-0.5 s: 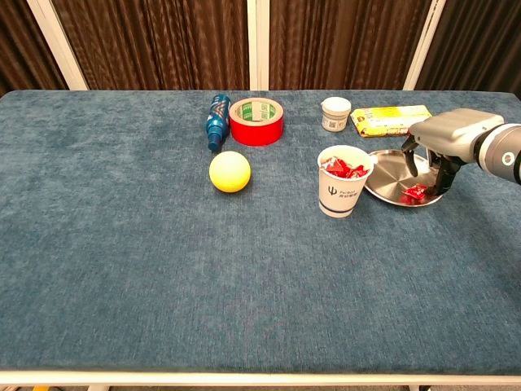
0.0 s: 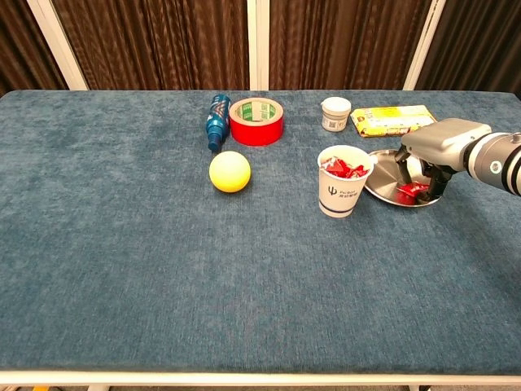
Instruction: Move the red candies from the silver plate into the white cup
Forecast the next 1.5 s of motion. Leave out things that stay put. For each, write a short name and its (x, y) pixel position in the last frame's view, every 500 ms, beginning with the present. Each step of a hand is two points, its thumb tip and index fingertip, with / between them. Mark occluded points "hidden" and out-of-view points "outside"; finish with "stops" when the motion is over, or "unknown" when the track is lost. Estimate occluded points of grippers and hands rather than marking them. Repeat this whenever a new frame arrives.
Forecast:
red wrapped candy: (413, 190) (376, 148) (354, 148) (346, 165)
robot hand: (418, 196)/(408, 182) (382, 154)/(371, 141) (368, 147)/(344, 121) (367, 157)/(332, 118)

